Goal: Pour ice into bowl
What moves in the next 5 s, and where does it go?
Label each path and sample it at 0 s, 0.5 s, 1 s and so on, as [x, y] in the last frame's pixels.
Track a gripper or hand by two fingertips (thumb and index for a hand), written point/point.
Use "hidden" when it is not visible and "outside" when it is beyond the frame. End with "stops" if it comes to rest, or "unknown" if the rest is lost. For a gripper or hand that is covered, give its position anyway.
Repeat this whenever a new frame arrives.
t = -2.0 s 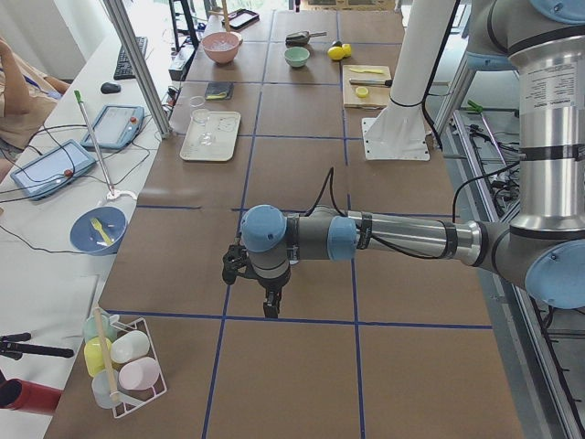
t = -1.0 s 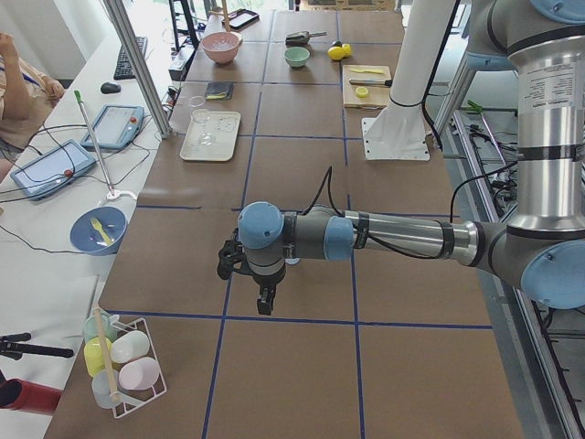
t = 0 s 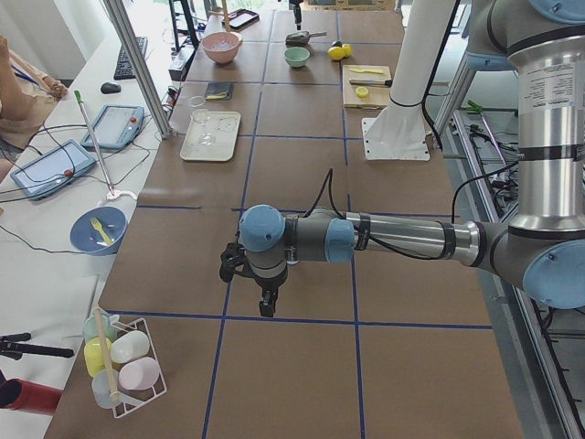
green bowl: [296, 57] [296, 57] [296, 57] [296, 59] [294, 76] [292, 93] [294, 122] [297, 143] [298, 149] stops
hand on the left: [4, 40]/[0, 37] [5, 40]/[0, 36] [6, 39]/[1, 35] [6, 38]/[1, 34] [7, 34]/[1, 30] [8, 30]/[2, 25] [7, 30]/[1, 26] [6, 30]/[1, 26] [5, 28]/[0, 24] [4, 31]/[0, 27] [3, 33]/[0, 29]
robot's left gripper: [272, 310]/[278, 277] [272, 310]/[279, 277] [272, 309]/[278, 276] [271, 308]/[278, 275] [271, 307]/[278, 275] [270, 306]/[277, 274] [267, 302]/[276, 270] [267, 299]/[276, 267] [260, 288]/[273, 259] [248, 259]/[266, 234] [253, 244]/[272, 221]
robot's right gripper: [300, 31]/[298, 25] [296, 44]/[295, 37] [293, 57]/[293, 50] [293, 58]/[293, 55] [292, 56]/[293, 56] [296, 88]/[296, 88] [301, 126]/[302, 126] [305, 142]/[305, 142] [301, 143]/[307, 138] [289, 109]/[299, 105] [284, 102]/[295, 98]

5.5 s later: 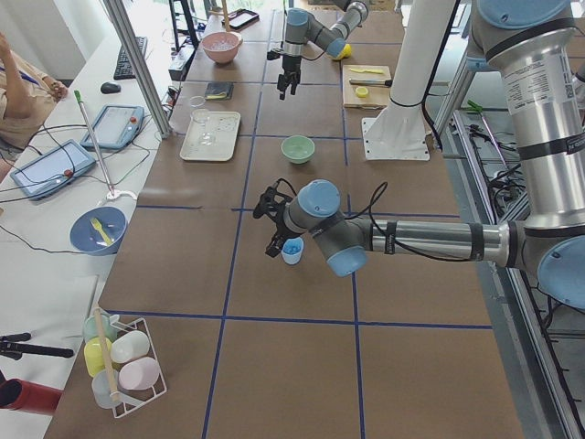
light blue cup: [292, 250] [292, 250] [292, 250] [292, 250] [292, 250] [292, 250] [291, 249] [290, 249] [289, 249] [287, 243] [285, 226]
hand on the left: [3, 36]/[0, 32] [5, 37]/[1, 33] [6, 38]/[1, 33] [6, 39]/[2, 34] [4, 40]/[1, 35] [2, 41]/[0, 36] [14, 49]/[14, 45] [38, 61]/[41, 61] [61, 73]/[67, 76] [68, 78]/[73, 82] [73, 81]/[78, 86]
hand on the right: [64, 88]/[65, 96] [64, 88]/[65, 96] [64, 88]/[65, 96] [64, 88]/[65, 96] [64, 88]/[65, 96] [64, 88]/[65, 96] [65, 87]/[67, 94] [68, 85]/[70, 91] [70, 82]/[74, 87] [70, 76]/[75, 80] [70, 71]/[75, 75]
robot's left gripper: [271, 249]/[285, 225] [285, 253]/[293, 228] [299, 259]/[302, 234] [301, 261]/[303, 237] [299, 260]/[302, 237] [296, 260]/[299, 238] [290, 263]/[292, 241] [285, 263]/[287, 240] [282, 263]/[284, 241] [279, 260]/[281, 243] [277, 236]/[281, 222]
robot's right gripper: [283, 102]/[293, 97] [282, 100]/[291, 95] [282, 94]/[292, 90] [283, 92]/[292, 87] [283, 89]/[293, 85] stops

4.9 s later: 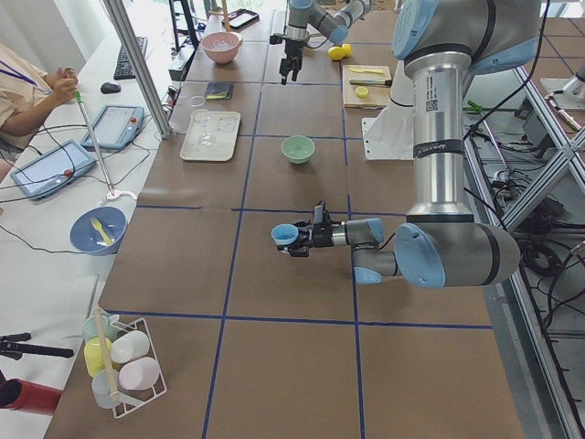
light blue cup: [285, 238] [286, 191] [295, 163] [300, 144] [298, 140] [294, 144] [291, 147] [290, 146] [292, 143] [293, 153] [293, 172]
robot's left gripper: [278, 247]/[280, 233] [277, 198]/[282, 187] [286, 162]/[293, 156] [292, 142]/[299, 141] [288, 134]/[294, 142] [283, 139]/[288, 152] [282, 142]/[286, 157] [283, 138]/[286, 154] [283, 135]/[288, 151] [284, 143]/[290, 155] [285, 173]/[291, 173]

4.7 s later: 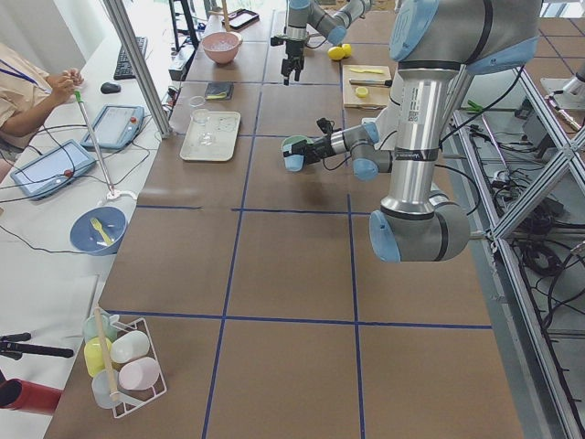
light blue cup: [293, 158] [293, 185] [293, 209] [292, 227] [291, 244] [291, 250] [291, 250] [293, 249] stops
robot's left gripper: [284, 156]/[292, 163] [286, 187]/[290, 182] [288, 220]/[288, 209] [285, 238]/[284, 226] [284, 254]/[283, 238] [284, 262]/[284, 245] [284, 261]/[284, 244] [284, 259]/[284, 243] [288, 259]/[288, 238] [294, 259]/[296, 238] [303, 264]/[311, 244]

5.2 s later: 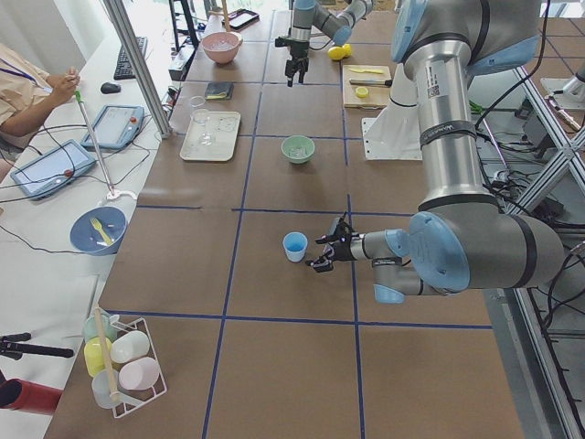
green bowl: [298, 149] [298, 149] [298, 149] [298, 149] [298, 149] [298, 149] [298, 149] [296, 134] [294, 110] [295, 76] [297, 62]
robot's left gripper: [307, 262]/[317, 242] [318, 262]/[331, 243] [310, 275]/[326, 254] [269, 283]/[287, 263] [244, 279]/[263, 257] [239, 277]/[258, 254] [239, 275]/[256, 253] [239, 274]/[257, 252] [239, 272]/[256, 250] [239, 271]/[257, 248] [240, 267]/[258, 245]
robot's right gripper: [291, 89]/[301, 85] [293, 90]/[302, 87] [297, 95]/[306, 92] [303, 110]/[312, 105] [298, 133]/[308, 125] [297, 145]/[305, 134] [301, 148]/[305, 141] [301, 139]/[302, 138] [300, 104]/[301, 103] [298, 71]/[298, 70] [297, 54]/[297, 53]

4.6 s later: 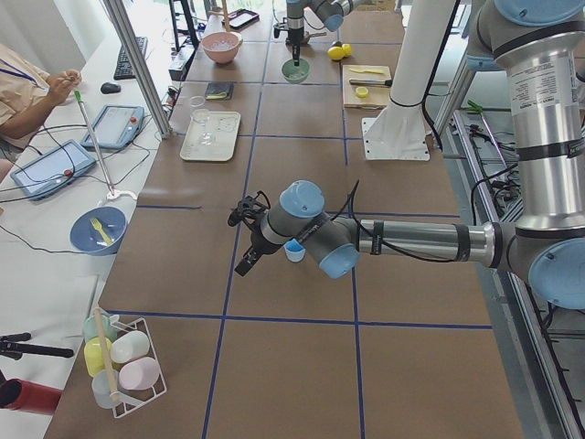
green bowl: [295, 70] [297, 60] [298, 57] [297, 60] stops
robot's left gripper: [239, 270]/[257, 248] [240, 267]/[258, 245] [240, 266]/[258, 244] [239, 266]/[258, 244] [239, 265]/[257, 244] [239, 266]/[257, 244] [239, 267]/[257, 245] [244, 276]/[261, 252] [256, 282]/[271, 255] [249, 301]/[261, 269] [255, 302]/[262, 269]
robot's right gripper: [298, 66]/[298, 65] [298, 53]/[298, 53] [298, 56]/[298, 56] [296, 58]/[296, 58] [297, 61]/[297, 61] [297, 62]/[297, 61] [295, 58]/[296, 53] [296, 42]/[296, 38] [295, 23]/[293, 17] [297, 10]/[294, 3] [297, 8]/[294, 1]

